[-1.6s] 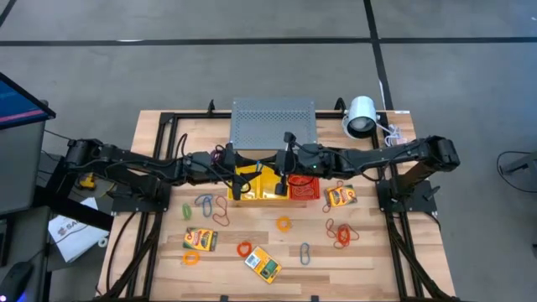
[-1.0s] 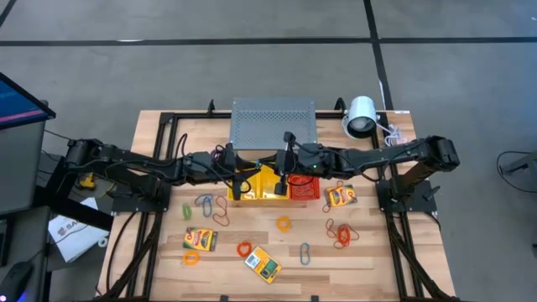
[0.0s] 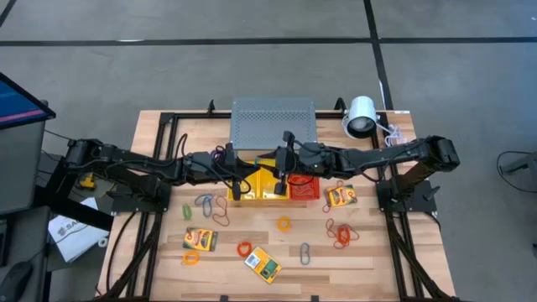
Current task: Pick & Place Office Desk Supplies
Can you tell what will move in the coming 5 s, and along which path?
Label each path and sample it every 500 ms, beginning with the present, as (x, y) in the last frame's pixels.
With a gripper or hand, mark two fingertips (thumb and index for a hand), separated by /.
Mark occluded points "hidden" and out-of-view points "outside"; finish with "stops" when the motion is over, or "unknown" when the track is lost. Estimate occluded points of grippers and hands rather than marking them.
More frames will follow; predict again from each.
blue hair tie: (257, 163) (259, 161) (262, 159) (275, 162) (291, 167) (300, 174) (301, 177) (303, 181) stops
human hand: outside outside outside outside (487, 75)/(481, 70) (456, 33)/(449, 34) outside outside outside outside outside
robot's left gripper: (260, 167)/(260, 167) (260, 168)/(260, 168) (265, 168)/(265, 168) (278, 169)/(278, 169) (292, 173)/(292, 173) (300, 177)/(300, 177) (301, 181)/(301, 181) (301, 184)/(301, 184) (304, 178)/(304, 184) (304, 170)/(303, 179) (269, 162)/(268, 172)
robot's right gripper: (257, 164)/(258, 157) (258, 168)/(261, 153) (284, 165)/(288, 150) (299, 166)/(304, 152) (313, 165)/(320, 152) (315, 165)/(322, 152) (316, 163)/(324, 150) (317, 162)/(325, 150) (317, 162)/(325, 150) (317, 162)/(325, 150) (315, 156)/(324, 145)

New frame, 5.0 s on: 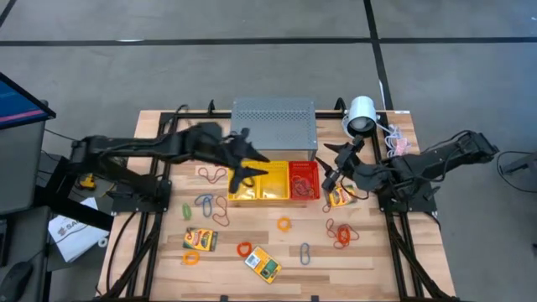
robot's left gripper: (269, 162)/(268, 172) (235, 183)/(231, 193) (222, 201)/(218, 211) (217, 207)/(213, 218) (227, 214)/(222, 224) (233, 220)/(230, 229) (233, 222)/(229, 231) stops
robot's right gripper: (315, 156)/(324, 145) (310, 148)/(320, 138) (296, 173)/(300, 158) (303, 197)/(304, 183) (299, 215)/(299, 201) (294, 231)/(294, 217) (290, 237)/(288, 225) (286, 237)/(283, 224) stops

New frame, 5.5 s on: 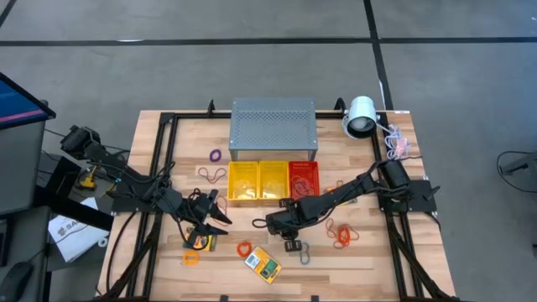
robot's left gripper: (232, 224)/(228, 233) (232, 224)/(228, 234) (232, 224)/(228, 234) (232, 224)/(228, 233) (232, 222)/(227, 232) (234, 231)/(228, 242) (241, 235)/(234, 246) (240, 242)/(233, 252) (240, 242)/(232, 253) (239, 244)/(236, 248) (239, 245)/(237, 248)
robot's right gripper: (285, 233)/(284, 231) (279, 234)/(279, 233) (269, 235)/(269, 235) (253, 242)/(253, 242) (248, 249)/(248, 249) (243, 254)/(243, 254) (243, 256)/(243, 256) (245, 256)/(245, 256) (243, 251)/(243, 251) stops

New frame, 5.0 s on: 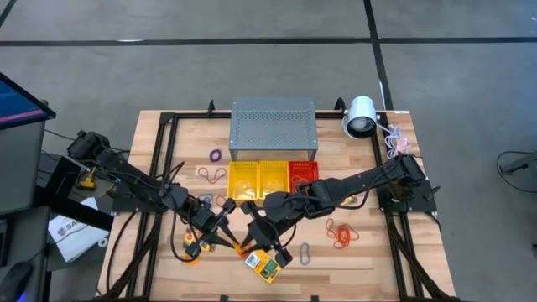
yellow-orange hair tie: (239, 247) (240, 247) (237, 237) (243, 216) (247, 192) (243, 184) (242, 186) (244, 190) stops
robot's left gripper: (239, 245)/(237, 248) (239, 244)/(237, 246) (235, 233)/(233, 236) (241, 212)/(241, 215) (243, 191)/(243, 193) (240, 182)/(240, 183) (238, 181)/(238, 182) (238, 184)/(239, 186) (242, 182)/(242, 183) (241, 180)/(242, 184) (241, 169)/(241, 177)
robot's right gripper: (243, 254)/(241, 250) (246, 260)/(237, 244) (251, 248)/(243, 228) (270, 230)/(269, 211) (288, 206)/(291, 189) (306, 187)/(313, 170) (321, 178)/(331, 161) stops

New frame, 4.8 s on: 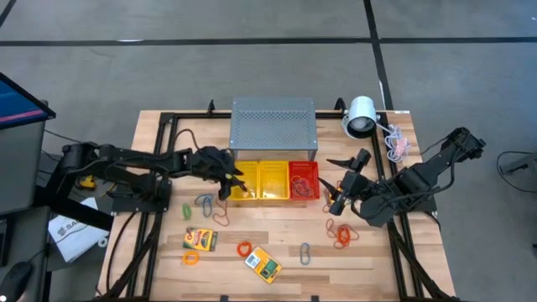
robot's left gripper: (243, 175)/(244, 182) (221, 166)/(220, 175) (211, 177)/(209, 184) (209, 196)/(204, 202) (211, 205)/(206, 211) (218, 205)/(214, 211) stops
robot's right gripper: (318, 177)/(327, 160) (330, 173)/(338, 156) (346, 186)/(346, 167) (315, 211)/(313, 195) (313, 224)/(314, 211) (325, 238)/(327, 224) (330, 242)/(333, 228) (329, 239)/(332, 226) stops

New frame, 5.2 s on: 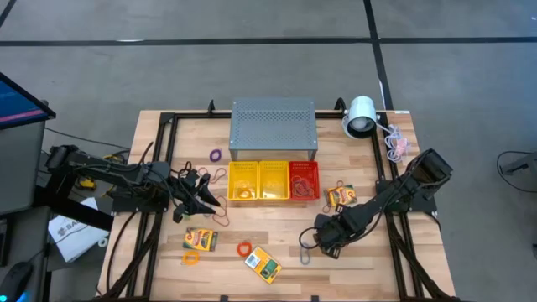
thin red rubber band: hidden hidden hidden (311, 209) (303, 203) (299, 195) (300, 182) (300, 184) stops
robot's left gripper: (220, 206)/(216, 212) (220, 206)/(216, 212) (220, 206)/(216, 212) (220, 205)/(216, 211) (220, 204)/(215, 211) (227, 203)/(222, 210) (230, 197)/(226, 205) stops
robot's right gripper: (331, 236)/(334, 229) (331, 233)/(331, 233) (323, 221)/(323, 221) (311, 216)/(311, 216) (301, 210)/(301, 210) (296, 195)/(296, 195) (299, 170)/(299, 170) (302, 173)/(302, 173) (305, 179)/(305, 179) (305, 181)/(305, 181) (305, 184)/(305, 182)

